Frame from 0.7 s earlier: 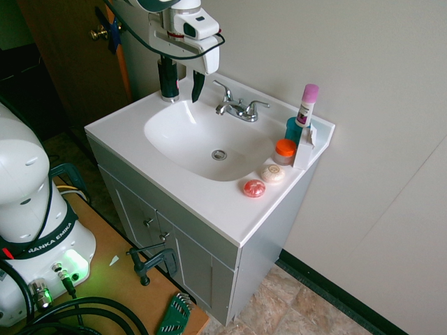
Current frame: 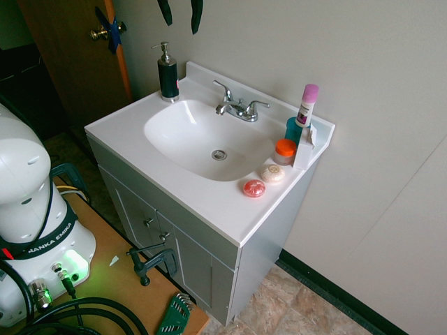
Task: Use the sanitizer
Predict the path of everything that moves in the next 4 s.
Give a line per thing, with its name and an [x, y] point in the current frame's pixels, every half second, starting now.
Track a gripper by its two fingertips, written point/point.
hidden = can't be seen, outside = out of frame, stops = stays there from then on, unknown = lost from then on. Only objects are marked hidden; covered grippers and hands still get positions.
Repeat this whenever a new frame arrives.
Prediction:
robot gripper: [170, 26]/[193, 34] [163, 22]/[180, 27] [158, 26]/[166, 29] [160, 36]/[162, 37] [164, 42]/[165, 42] [163, 45]/[164, 46] [162, 52]/[165, 53] [164, 63]/[172, 67] [167, 75]/[180, 80]

